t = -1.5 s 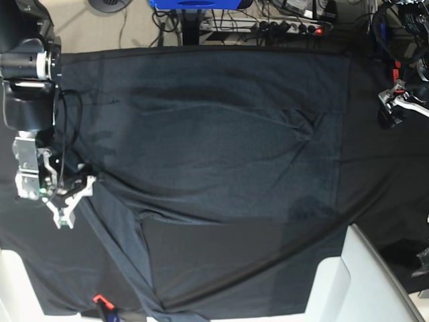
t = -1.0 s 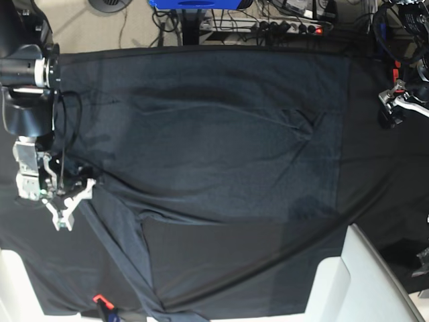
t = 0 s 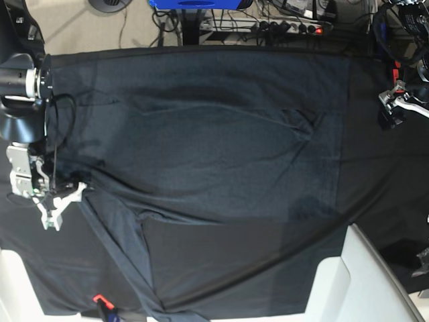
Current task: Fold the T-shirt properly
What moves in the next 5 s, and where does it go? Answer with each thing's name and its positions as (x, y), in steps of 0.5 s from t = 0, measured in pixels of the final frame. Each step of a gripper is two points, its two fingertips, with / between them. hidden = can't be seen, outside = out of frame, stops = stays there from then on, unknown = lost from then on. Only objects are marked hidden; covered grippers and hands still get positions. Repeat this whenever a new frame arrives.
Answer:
robot's left gripper: (413, 113)/(386, 128) (415, 114)/(387, 128) (391, 148)/(357, 155) (374, 143)/(342, 151) (381, 136)/(349, 143) (381, 136)/(349, 143) (381, 136)/(348, 143) (381, 136)/(348, 143) (381, 135)/(348, 142) (381, 137)/(348, 144) (368, 180)/(337, 189)
robot's right gripper: (79, 193)/(62, 191) (68, 194)/(67, 194) (72, 202)/(71, 202) (78, 204)/(64, 201) (65, 192)/(51, 190) (57, 192)/(43, 189) (59, 179)/(42, 176) (64, 179)/(44, 175) (68, 190)/(49, 185) (61, 190)/(56, 189) (59, 192)/(57, 192)

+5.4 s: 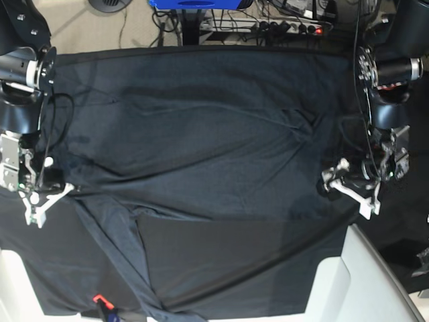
robot's left gripper: (347, 181)/(320, 190) (329, 173)/(328, 173) (340, 162)/(339, 162) (348, 152)/(337, 154) (373, 174)/(351, 183) (351, 182)/(330, 192) (339, 189)/(326, 195) (334, 190)/(333, 191) (338, 223)/(337, 224) (344, 231)/(343, 231) (344, 230)/(343, 230)
robot's right gripper: (58, 192)/(57, 192) (58, 192)/(57, 192) (58, 192)/(57, 192) (59, 192)/(57, 192) (58, 192)/(57, 192) (57, 192)/(56, 192) (57, 192)/(56, 192) (57, 192)/(56, 192) (51, 211)/(50, 211) (50, 216)/(49, 216) (62, 227)/(61, 227)

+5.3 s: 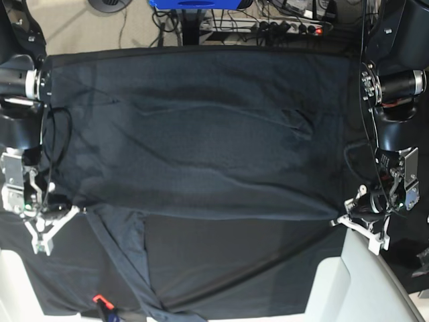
robot's right gripper: (63, 221)/(61, 220) (73, 219)/(57, 216) (68, 216)/(66, 216) (70, 219)/(60, 218) (66, 220)/(52, 216) (68, 211)/(59, 209) (55, 222)/(41, 212) (72, 211)/(53, 199) (73, 208)/(62, 201) (73, 204)/(72, 203) (69, 211)/(68, 210)

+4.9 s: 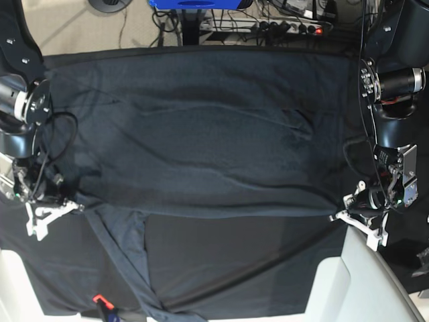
dark navy long-sleeved T-shirt: (190, 144) (190, 144) (190, 143) (189, 142) (188, 141) (186, 138) (184, 135) stops
robot's left gripper: (343, 221)/(342, 221) (342, 224)/(341, 224) (342, 218)/(341, 219) (341, 212)/(340, 213) (342, 215)/(340, 215) (339, 201)/(338, 201) (344, 178)/(343, 178) stops
robot's right gripper: (70, 211)/(69, 211) (60, 219)/(49, 214) (75, 204)/(61, 199) (68, 202)/(68, 202) (64, 213)/(64, 213) (62, 202)/(61, 202) (57, 191)/(56, 190) (73, 199)/(56, 195) (71, 209)/(54, 204) (79, 208)/(62, 204) (71, 207)/(70, 206)

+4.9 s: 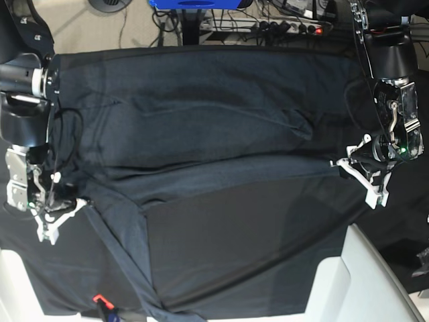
robot's left gripper: (345, 176)/(344, 176) (346, 186)/(345, 186) (350, 201)/(348, 201) (353, 218)/(352, 218) (350, 189)/(349, 189) (351, 192)/(349, 192) (351, 192)/(349, 192) (360, 192)/(359, 193) (360, 191)/(358, 191) stops
robot's right gripper: (75, 207)/(67, 205) (70, 219)/(69, 219) (74, 232)/(73, 232) (71, 221)/(71, 221) (71, 208)/(70, 208) (68, 227)/(67, 227) (73, 228)/(72, 228) (72, 231)/(72, 231) (73, 222)/(72, 222) (67, 220)/(67, 220) (67, 220)/(67, 220)

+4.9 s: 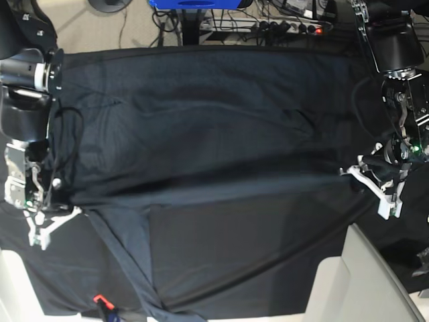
dark navy long-sleeved T-shirt: (186, 138) (184, 136) (182, 131) (178, 125) (176, 121) stops
robot's left gripper: (358, 190)/(356, 190) (355, 183)/(354, 183) (353, 162)/(352, 162) (370, 142)/(369, 142) (365, 132)/(364, 131) (363, 123)/(361, 123) (361, 114)/(360, 113) (360, 108)/(359, 107) (358, 100)/(357, 100) stops
robot's right gripper: (65, 216)/(64, 216) (62, 221)/(62, 221) (66, 192)/(65, 192) (62, 165)/(61, 165) (64, 141)/(63, 141) (55, 130)/(55, 130) (54, 128)/(54, 128) (50, 129)/(49, 128) stops

